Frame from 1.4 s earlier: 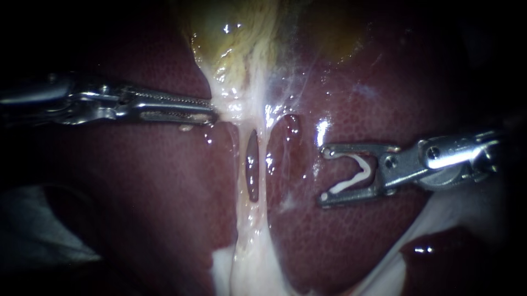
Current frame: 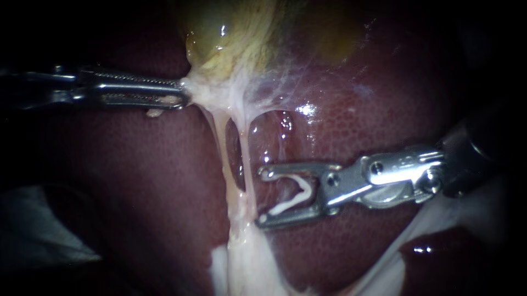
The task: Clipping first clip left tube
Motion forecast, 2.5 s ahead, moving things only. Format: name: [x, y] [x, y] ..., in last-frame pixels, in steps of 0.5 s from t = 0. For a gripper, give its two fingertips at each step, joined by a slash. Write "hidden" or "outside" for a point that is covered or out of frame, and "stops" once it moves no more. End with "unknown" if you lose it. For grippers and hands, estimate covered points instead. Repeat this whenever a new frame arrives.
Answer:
white surgical clip: [290, 194] [271, 192] [260, 190] [252, 198] [241, 212] [233, 224]
right gripper: [261, 173]/[258, 223] [244, 171]/[240, 218] [236, 172]/[231, 215] [227, 182]/[224, 222] [213, 198]/[214, 236] [202, 210]/[206, 247]

